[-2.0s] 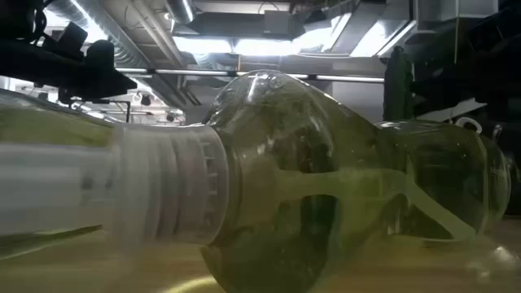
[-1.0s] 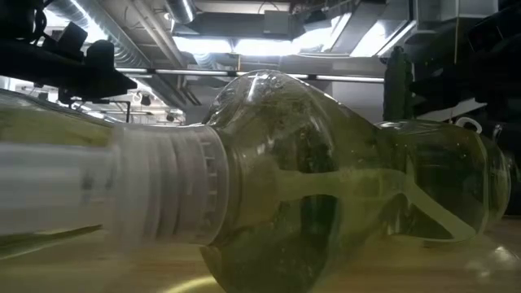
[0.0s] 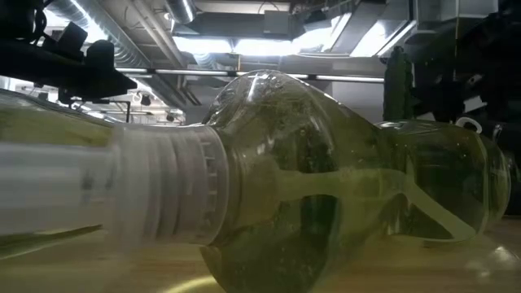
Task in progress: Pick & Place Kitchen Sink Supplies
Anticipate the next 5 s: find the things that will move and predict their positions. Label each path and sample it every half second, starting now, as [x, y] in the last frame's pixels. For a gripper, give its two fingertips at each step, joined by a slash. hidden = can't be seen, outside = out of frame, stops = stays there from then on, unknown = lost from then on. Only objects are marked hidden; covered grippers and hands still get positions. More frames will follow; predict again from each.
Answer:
robot's right gripper: [432, 60]/[405, 92] [402, 43]/[392, 77] [401, 37]/[391, 65] [393, 53]/[388, 71] [356, 66]/[345, 73] [326, 45]/[305, 70] [289, 108]/[290, 110] [269, 157]/[270, 145] [259, 156]/[264, 146] [261, 179]/[264, 166] [262, 178]/[263, 173]

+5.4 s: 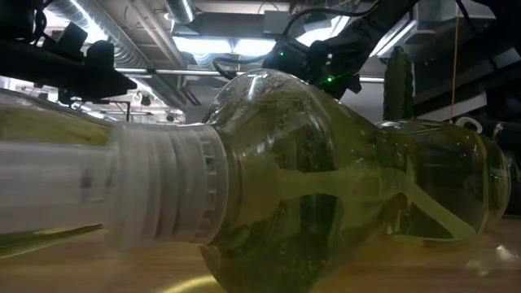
robot's right gripper: [261, 174]/[261, 174] [238, 144]/[238, 143] [235, 112]/[235, 112] [270, 113]/[270, 113] [291, 145]/[291, 145] [292, 150]/[295, 149] [273, 133]/[279, 129] [232, 114]/[234, 108] [223, 143]/[224, 135] [224, 169]/[224, 160] [229, 169]/[229, 163]

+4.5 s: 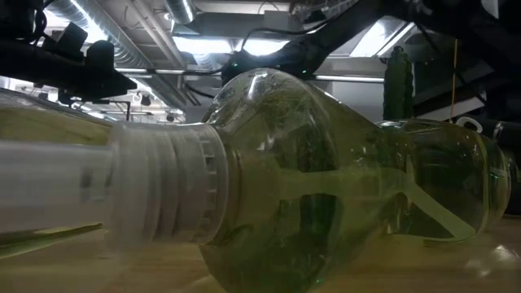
robot's right gripper: [224, 169]/[224, 160] [229, 169]/[229, 163] [233, 167]/[233, 166] [228, 109]/[229, 109] [271, 80]/[271, 80] [300, 113]/[300, 113] [309, 132]/[309, 132] [307, 141]/[307, 141] [306, 141]/[308, 140] [301, 144]/[307, 141] [282, 124]/[287, 121]

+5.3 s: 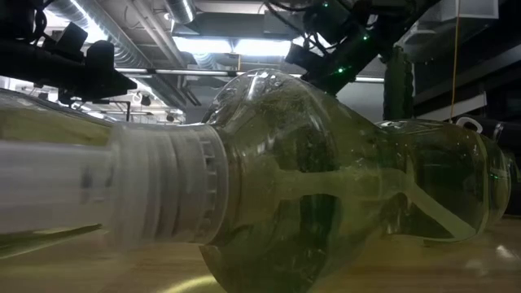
robot's right gripper: [275, 120]/[275, 115] [270, 163]/[270, 156] [271, 183]/[270, 176] [271, 180]/[271, 180] [260, 160]/[260, 160] [260, 118]/[260, 118] [274, 104]/[274, 104] [292, 134]/[292, 133] [298, 147]/[298, 147] [295, 145]/[297, 143] [272, 118]/[275, 114]

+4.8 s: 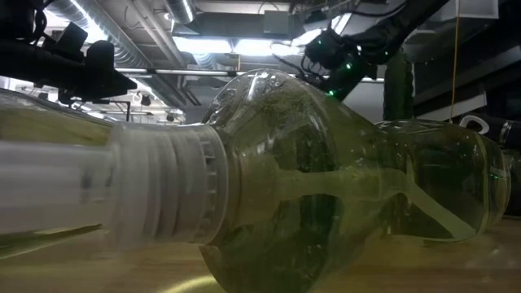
robot's right gripper: [286, 131]/[291, 126] [257, 105]/[257, 100] [247, 128]/[246, 123] [242, 179]/[239, 171] [241, 184]/[240, 181] [241, 176]/[241, 176] [247, 113]/[247, 113] [279, 100]/[279, 100] [295, 131]/[295, 131] [301, 148]/[301, 147] [296, 145]/[300, 143]

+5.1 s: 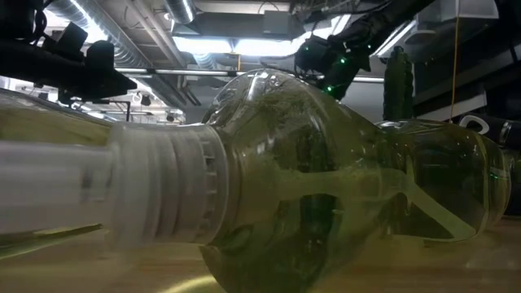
robot's right gripper: [292, 139]/[296, 138] [259, 108]/[260, 109] [224, 101]/[217, 96] [202, 173]/[197, 161] [208, 179]/[203, 171] [223, 185]/[222, 184] [244, 158]/[244, 158] [252, 104]/[252, 104] [270, 87]/[270, 87] [286, 113]/[286, 113] [296, 139]/[296, 139]

